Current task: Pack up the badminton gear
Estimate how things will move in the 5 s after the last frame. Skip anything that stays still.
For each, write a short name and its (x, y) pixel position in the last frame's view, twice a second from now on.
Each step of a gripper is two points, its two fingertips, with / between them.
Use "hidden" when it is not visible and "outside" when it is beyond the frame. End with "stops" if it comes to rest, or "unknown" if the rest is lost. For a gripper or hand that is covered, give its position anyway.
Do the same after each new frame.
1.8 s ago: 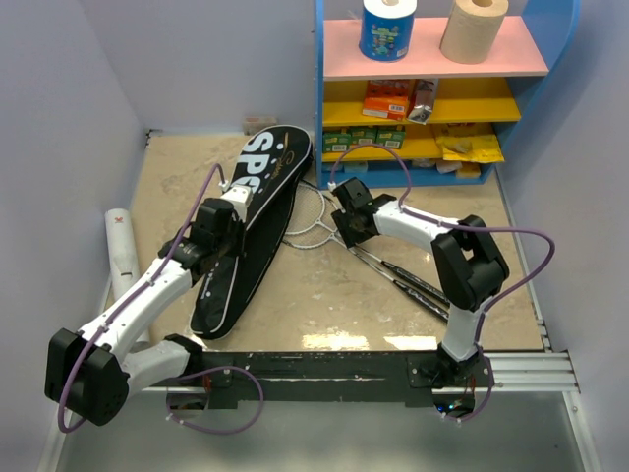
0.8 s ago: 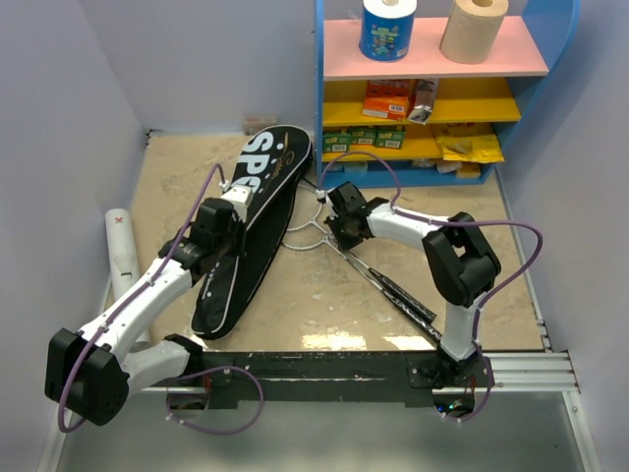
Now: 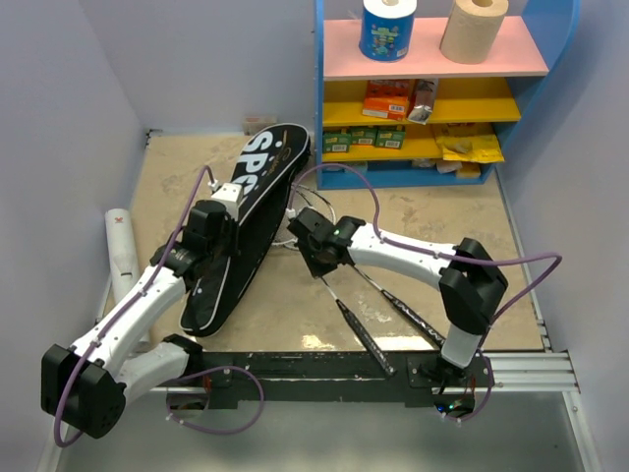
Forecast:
black racket bag: (246, 224) (243, 223) (244, 224) (249, 228) (253, 234) (250, 238) (246, 240) (246, 241) (246, 241) (246, 242) (247, 246)
white badminton racket: (326, 283) (342, 323) (346, 334) (319, 317) (293, 277) (279, 245) (272, 242) (272, 244) (272, 244) (268, 245) (264, 250)
robot's left gripper: (235, 237)/(235, 237) (230, 235)/(230, 235) (229, 236)/(229, 236) (240, 239)/(240, 239) (256, 250)/(256, 250) (260, 254)/(260, 254) (261, 257)/(261, 257) (261, 258)/(261, 258) (261, 258)/(261, 258) (261, 257)/(261, 257) (269, 262)/(269, 262)
robot's right gripper: (316, 272)/(316, 272) (337, 316)/(337, 316) (350, 326)/(351, 326) (314, 312)/(314, 312) (290, 266)/(291, 266) (272, 229)/(273, 229) (279, 228)/(295, 225) (319, 298)/(332, 293) (305, 325)/(319, 319) (299, 325)/(302, 324) (299, 321)/(304, 318)

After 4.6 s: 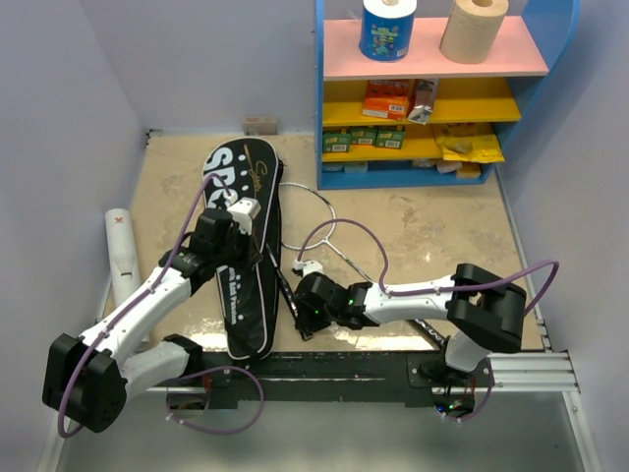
black racket bag: (246, 242) (247, 247) (256, 249) (270, 254) (275, 259) stops
robot's left gripper: (261, 257)/(261, 257) (271, 263)/(271, 263) (282, 272)/(282, 272) (291, 276)/(291, 276) (295, 283)/(295, 283) (295, 284)/(295, 284) (295, 284)/(295, 284) (295, 285)/(295, 285) (294, 287)/(294, 287) (294, 286)/(294, 286) (286, 277)/(286, 277)
robot's right gripper: (300, 325)/(303, 323) (296, 320)/(301, 318) (284, 336)/(290, 334) (274, 345)/(283, 341) (292, 329)/(303, 326) (299, 334)/(305, 333) (289, 349)/(295, 347) (276, 351)/(282, 349) (260, 353)/(265, 352) (286, 341)/(299, 338) (338, 280)/(362, 280)

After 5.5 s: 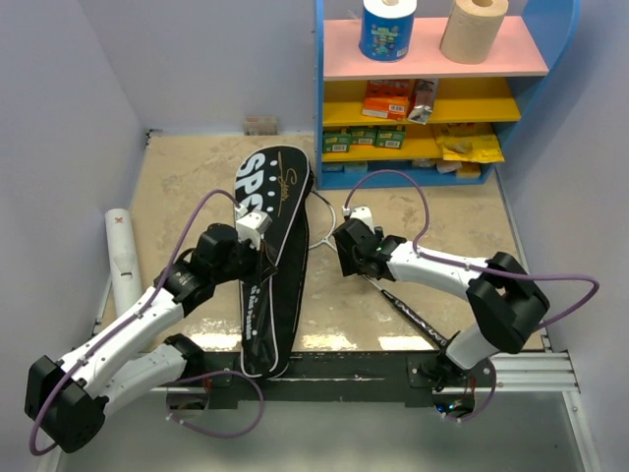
black racket bag: (274, 256) (271, 248) (264, 233) (262, 231) (261, 232) (262, 232) (263, 233) stops
white badminton racket: (354, 265) (354, 265) (341, 263) (332, 267) (326, 274) (320, 282) (315, 290) (323, 315) (344, 342) (358, 347) (342, 339)
robot's left gripper: (276, 269)/(276, 269) (270, 258)/(270, 258) (257, 238)/(257, 238) (255, 237)/(255, 237) (254, 238)/(254, 238) (255, 240)/(255, 240) (255, 240)/(255, 240) (256, 241)/(256, 241) stops
robot's right gripper: (349, 265)/(372, 260) (344, 271)/(360, 267) (336, 258)/(336, 258) (325, 261)/(325, 261) (312, 263)/(312, 263) (316, 286)/(328, 283) (319, 298)/(319, 298) (325, 313)/(325, 313) (354, 355)/(354, 355) (372, 361)/(372, 361) (337, 346)/(337, 346)

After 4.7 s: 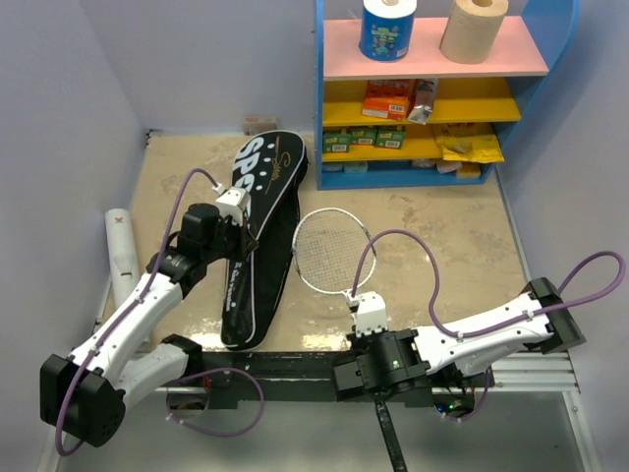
black racket bag: (263, 235) (266, 239) (270, 246) (273, 254) (273, 257) (270, 261) (270, 261) (271, 261) (269, 263) (265, 266) (267, 270)
white badminton racket: (359, 342) (327, 337) (308, 304) (290, 268) (290, 259) (292, 261) (292, 261) (292, 262) (292, 264) hidden hidden
robot's left gripper: (257, 243)/(257, 243) (260, 246)/(260, 246) (262, 257)/(262, 257) (275, 266)/(275, 266) (285, 276)/(285, 276) (287, 280)/(287, 280) (288, 280)/(288, 280) (288, 280)/(288, 280) (289, 280)/(289, 280) (288, 283)/(288, 283) (289, 287)/(289, 287)
robot's right gripper: (364, 354)/(364, 354) (328, 340)/(328, 340) (316, 311)/(316, 311) (297, 271)/(297, 271) (291, 252)/(291, 252) (297, 261)/(312, 258) (326, 302)/(339, 297) (318, 328)/(328, 324) (305, 342)/(311, 340) (281, 349)/(287, 346) (270, 353)/(280, 348)

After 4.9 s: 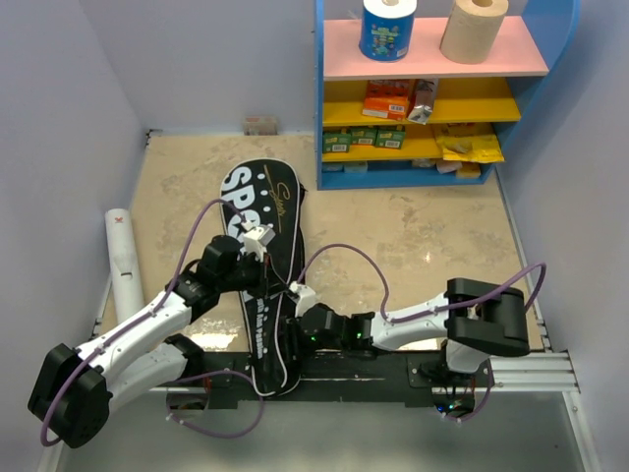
black racket bag: (265, 269) (271, 271) (290, 282) (311, 295) (327, 305) (325, 305) (320, 304) stops
robot's left gripper: (288, 287)/(288, 287) (290, 288)/(290, 288) (311, 332)/(311, 332) (325, 352)/(325, 352) (337, 341)/(337, 341) (326, 336)/(326, 336) (309, 333)/(309, 333) stops
robot's right gripper: (269, 355)/(279, 351) (308, 327)/(325, 323) (348, 312)/(369, 311) (366, 279)/(389, 284) (384, 248)/(405, 256) (384, 240)/(401, 241) (384, 242)/(397, 241) (379, 240)/(392, 238) (379, 238)/(387, 236) (378, 236)/(383, 235) (376, 236)/(376, 236)

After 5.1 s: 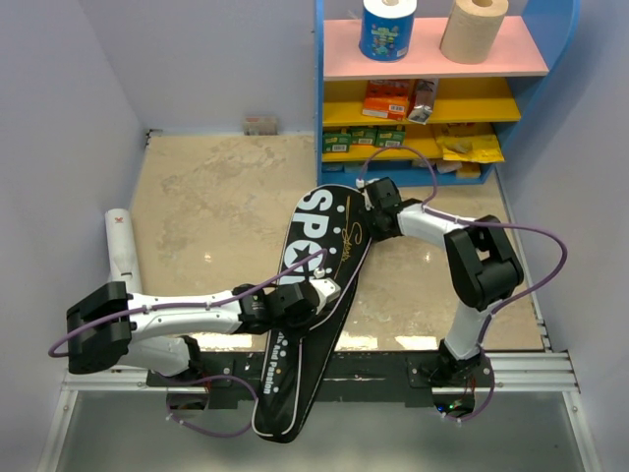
black racket bag: (317, 304) (317, 304) (317, 304) (318, 305) (318, 305) (319, 305) (328, 309) (364, 308) (372, 300) (374, 300) (370, 292)
robot's left gripper: (306, 331)/(306, 331) (308, 333)/(308, 333) (308, 330)/(311, 333) (295, 309)/(320, 329) (275, 329)/(302, 343) (274, 329)/(302, 343) (274, 329)/(301, 343) (282, 329)/(307, 346) (311, 349)/(327, 376) (335, 370)/(337, 373) (306, 321)/(310, 323)
robot's right gripper: (375, 237)/(375, 237) (352, 273)/(352, 273) (352, 277)/(369, 274) (357, 232)/(377, 232) (376, 214)/(395, 216) (361, 220)/(373, 221) (396, 231)/(396, 231) (462, 246)/(462, 246) (464, 247)/(464, 247) (463, 247)/(463, 247) (458, 249)/(458, 249)

